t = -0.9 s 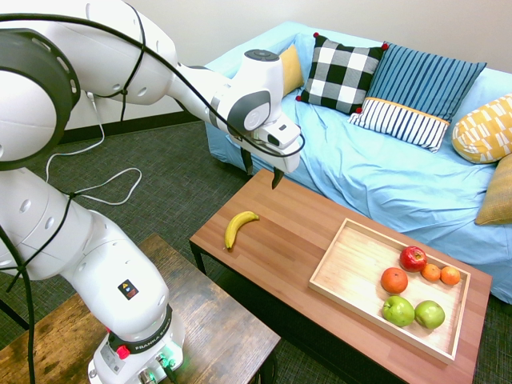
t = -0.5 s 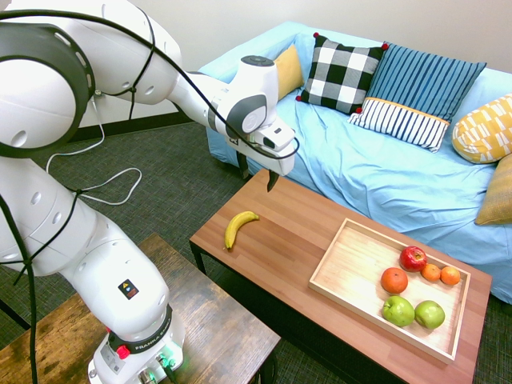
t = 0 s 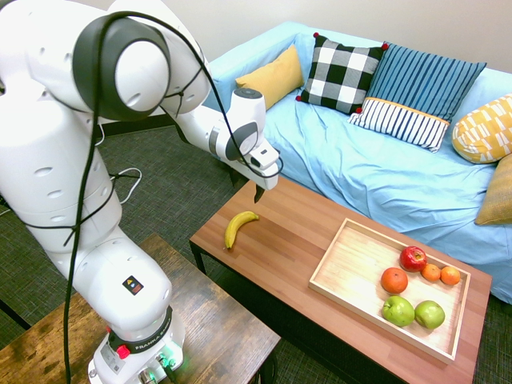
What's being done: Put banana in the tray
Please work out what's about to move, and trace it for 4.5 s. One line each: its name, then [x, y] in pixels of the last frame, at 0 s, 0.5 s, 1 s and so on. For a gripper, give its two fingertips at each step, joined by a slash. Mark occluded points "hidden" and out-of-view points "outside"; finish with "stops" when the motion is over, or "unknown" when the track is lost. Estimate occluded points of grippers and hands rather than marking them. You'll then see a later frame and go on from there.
yellow banana: [237, 225] [237, 225] [237, 225] [237, 225] [238, 223] [245, 215] [275, 206] [321, 216] [346, 236] [352, 254]
gripper: [257, 199]/[239, 187] [254, 218]/[238, 206] [250, 228]/[235, 216] [248, 228]/[233, 216] [243, 225]/[234, 217] [246, 218]/[240, 214] [282, 196]/[276, 192] [329, 207]/[322, 202] [363, 232]/[356, 227] [364, 253]/[357, 247]

